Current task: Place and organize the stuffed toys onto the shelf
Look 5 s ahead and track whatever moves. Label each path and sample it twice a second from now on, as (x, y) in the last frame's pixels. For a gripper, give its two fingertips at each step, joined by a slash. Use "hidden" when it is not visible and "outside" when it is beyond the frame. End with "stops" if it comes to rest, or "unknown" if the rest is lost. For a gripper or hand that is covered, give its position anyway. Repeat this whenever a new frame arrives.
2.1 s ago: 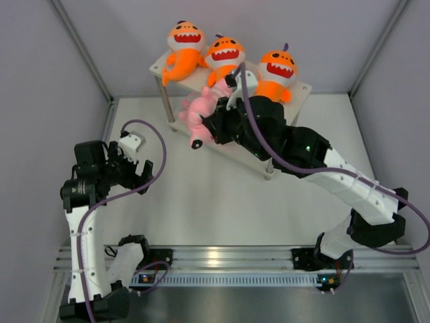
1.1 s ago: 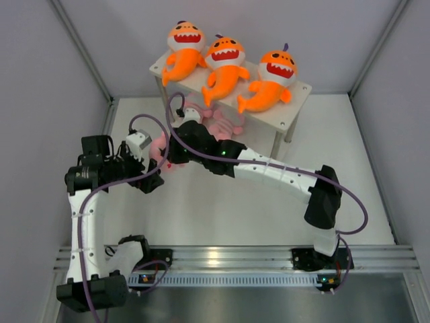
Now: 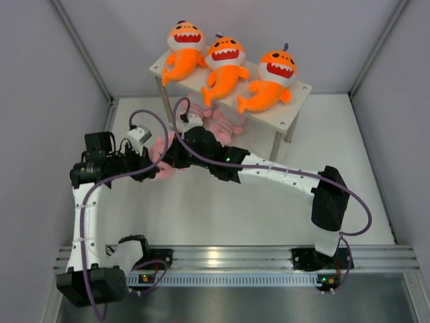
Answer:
pink striped plush frog: (169, 155) (175, 161) (191, 182) (201, 200) (202, 200) (203, 197) (212, 187) (239, 162) (251, 154) (256, 149) (255, 148)
robot's left gripper: (159, 168)/(159, 168) (162, 172)/(163, 172) (183, 193)/(183, 193) (185, 202)/(185, 203) (185, 201)/(185, 202) (183, 196)/(184, 202) (165, 177)/(176, 196) (155, 172)/(169, 191) stops
robot's right gripper: (162, 158)/(163, 158) (179, 169)/(193, 153) (226, 174)/(229, 150) (225, 195)/(223, 174) (219, 194)/(219, 182) (220, 190)/(220, 190) (232, 195)/(232, 195) (242, 184)/(243, 184) (246, 173)/(246, 173) (253, 167)/(253, 168) (247, 162)/(255, 168)

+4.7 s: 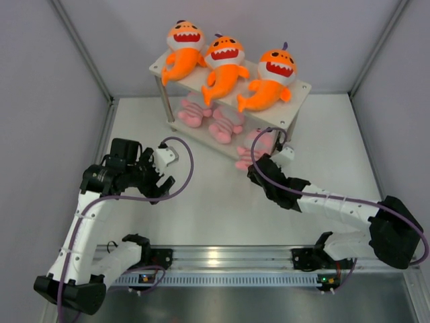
pink striped plush frog: (256, 149) (255, 147) (254, 147) (254, 147) (254, 145) (254, 141) (253, 137) stops
robot's left gripper: (155, 175)/(168, 194) (155, 176)/(168, 195) (154, 176)/(168, 195) (153, 177)/(167, 196) (152, 177)/(166, 196) (151, 177)/(165, 196) (151, 177)/(165, 196) (149, 177)/(163, 195) (141, 178)/(158, 195) (135, 180)/(155, 194) (133, 186)/(154, 197)
robot's right gripper: (251, 166)/(254, 168) (244, 161)/(256, 168) (246, 169)/(256, 172) (234, 173)/(234, 173) (249, 173)/(249, 173) (253, 158)/(253, 158) (253, 157)/(253, 156) (227, 174)/(231, 159) (248, 109)/(276, 88) (365, 90)/(399, 101) (338, 133)/(362, 147)

